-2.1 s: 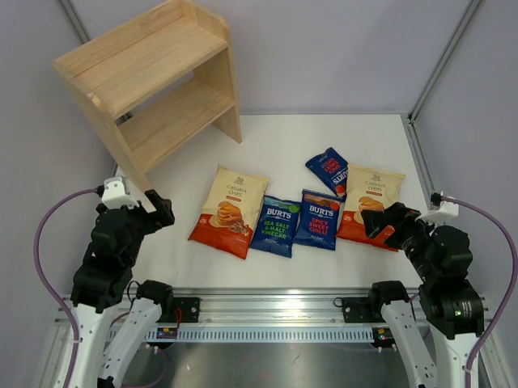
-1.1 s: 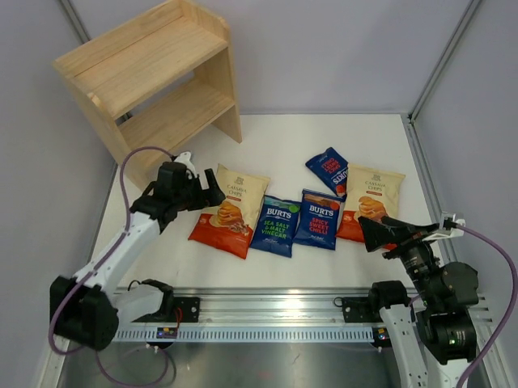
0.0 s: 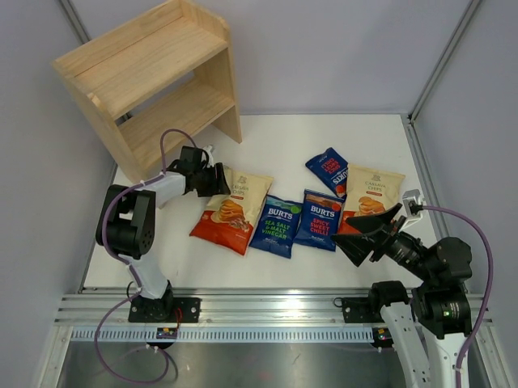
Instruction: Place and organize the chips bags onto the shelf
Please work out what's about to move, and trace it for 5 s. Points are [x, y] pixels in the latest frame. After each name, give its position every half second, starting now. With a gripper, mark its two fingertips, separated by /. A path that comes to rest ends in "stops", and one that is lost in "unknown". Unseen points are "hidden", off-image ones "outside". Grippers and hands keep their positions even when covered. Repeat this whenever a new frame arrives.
cream and red cassava chips bag: [232, 209] [235, 208] [243, 192] [259, 180] [274, 182] [279, 185] [275, 194] [264, 195] [240, 168] [230, 153] [235, 151]
robot's left gripper: [217, 194]/[229, 192] [222, 194]/[222, 194] [228, 177]/[228, 177] [240, 166]/[240, 166] [253, 173]/[253, 173] [239, 165]/[248, 184] [252, 191]/[256, 228] [261, 205]/[261, 206] [236, 182]/[237, 182] [230, 168]/[230, 168] [230, 170]/[230, 171]
robot's right gripper: [333, 234]/[347, 218] [328, 228]/[340, 215] [314, 207]/[318, 205] [292, 212]/[298, 203] [281, 211]/[288, 197] [285, 212]/[285, 207] [288, 224]/[288, 220] [290, 227]/[290, 218] [294, 206]/[302, 192] [267, 200]/[266, 189] [260, 186]/[261, 183]

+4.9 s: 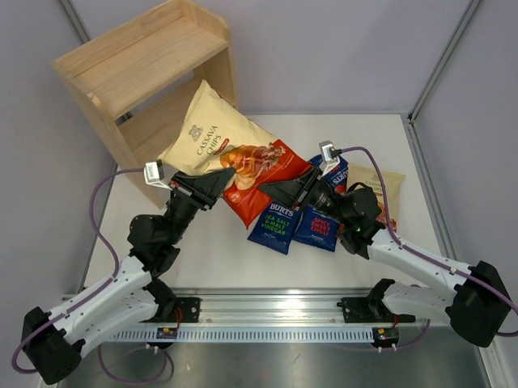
cream and red cassava chips bag: [232, 152] [244, 149] [226, 140] [199, 106] [190, 96] [190, 96] [192, 96] stops
robot's left gripper: [233, 167]/[233, 167] [182, 167]/[185, 166] [134, 186]/[164, 183] [144, 211]/[174, 215] [137, 213]/[167, 216] [137, 213]/[167, 216] [147, 209]/[178, 213] [223, 196]/[247, 202] [317, 194]/[339, 199] [340, 200]/[361, 202] [352, 206]/[358, 206]
robot's right gripper: [260, 184]/[260, 180] [270, 179]/[271, 177] [250, 165]/[253, 167] [215, 117]/[219, 121] [203, 111]/[209, 116] [208, 116]/[226, 128] [223, 119]/[244, 129] [309, 155]/[336, 161] [363, 191]/[392, 199] [369, 207]/[397, 214] [367, 211]/[393, 216]

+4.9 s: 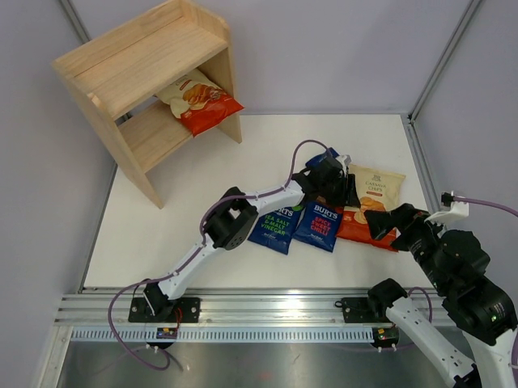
cream and red cassava chips bag: [371, 206] [365, 209] [348, 168] [281, 150] [231, 141] [224, 138] [215, 142] [222, 146] [227, 151] [215, 146] [191, 125]
robot's left gripper: [347, 205]/[359, 205] [352, 207]/[352, 207] [339, 174]/[339, 174] [274, 153]/[274, 153] [227, 161]/[227, 161] [218, 162]/[218, 162] [212, 170]/[212, 170] [209, 177]/[209, 177] [158, 189]/[180, 182] [138, 205]/[172, 207] [127, 212]/[158, 212]
robot's right gripper: [367, 210]/[393, 216] [365, 211]/[391, 216] [368, 207]/[393, 211] [321, 209]/[336, 202] [279, 198]/[284, 186] [249, 197]/[250, 183] [243, 181]/[244, 173] [245, 184]/[247, 181] [252, 177]/[256, 178] [236, 165]/[241, 168] [205, 133]/[211, 138]

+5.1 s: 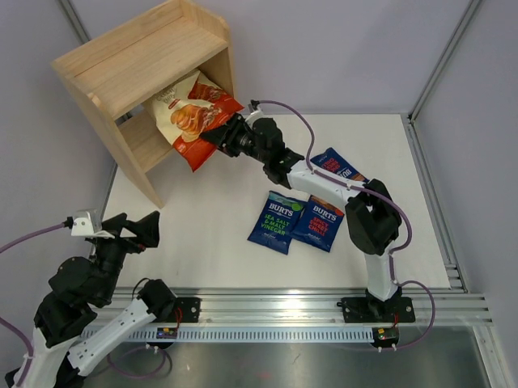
cream and red cassava chips bag: [185, 119] [160, 125] [145, 120] [140, 126] [141, 127] [140, 125] [143, 126] stops
robot's left gripper: [126, 213]/[156, 211] [128, 213]/[159, 210] [129, 212]/[160, 210] [128, 212]/[159, 210] [128, 212]/[159, 210] [127, 213]/[158, 211] [130, 212]/[161, 208] [179, 200]/[208, 201] [239, 215]/[262, 217] [259, 214]/[276, 216] [269, 219]/[270, 219]
robot's right gripper: [202, 135]/[208, 140] [182, 141]/[188, 146] [164, 132]/[170, 137] [151, 143]/[162, 148] [159, 149]/[174, 153] [163, 145]/[166, 146] [173, 155]/[187, 158] [238, 154]/[265, 151] [304, 206]/[327, 200] [312, 226]/[332, 217] [305, 226]/[326, 219]

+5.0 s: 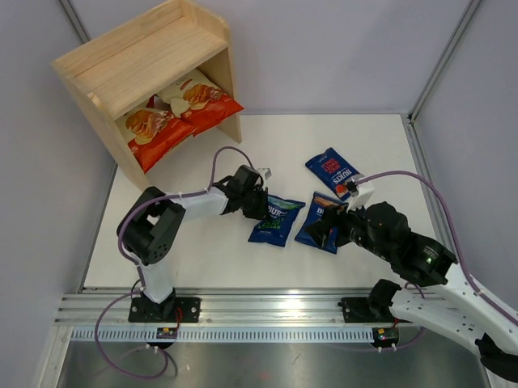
blue Burts sea salt and vinegar bag: [276, 220] [266, 205] [280, 205] [287, 202] [270, 189] [260, 196] [257, 187] [254, 181] [237, 140] [195, 53] [190, 45]
robot's left gripper: [269, 219]/[270, 219] [258, 202]/[258, 202] [267, 201]/[267, 201] [256, 199]/[268, 215] [263, 218]/[265, 246] [251, 211]/[252, 236] [242, 206]/[239, 224] [240, 205]/[239, 210] [228, 161]/[230, 163] [200, 67]/[204, 63] [195, 57]/[199, 52]
robot's right gripper: [305, 226]/[326, 219] [293, 223]/[315, 221] [278, 217]/[297, 209] [284, 206]/[286, 205] [266, 195]/[267, 193] [261, 203]/[261, 202] [257, 188]/[257, 186] [255, 190]/[259, 181] [287, 174]/[308, 167] [318, 185]/[339, 180] [324, 191]/[345, 185]

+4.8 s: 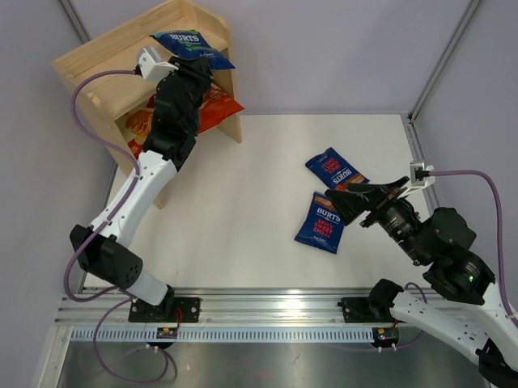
blue Burts sea salt and vinegar bag: [193, 51] [184, 34] [186, 32] [187, 35] stops
blue Burts spicy sweet chilli bag: [324, 222] [324, 222] [324, 222] [324, 222] [324, 222] [324, 222] [324, 222] [320, 223] [316, 222] [311, 205] [305, 194]
robot's left gripper: [199, 62]/[203, 58] [188, 44]/[191, 38] [194, 43]/[200, 28] [176, 52]/[191, 23] [149, 64]/[170, 38] [177, 101]/[204, 92] [229, 184]/[252, 188] [224, 203]/[246, 209] [241, 221]/[259, 225] [267, 212]/[279, 219] [283, 219]/[292, 228]
robot's right gripper: [327, 189]/[347, 183] [322, 197]/[343, 190] [322, 197]/[343, 190] [305, 191]/[331, 185] [306, 183]/[332, 186] [341, 206]/[362, 223] [336, 208]/[350, 220] [341, 218]/[341, 218] [333, 206]/[333, 206] [319, 186]/[319, 186] [310, 171]/[310, 171]

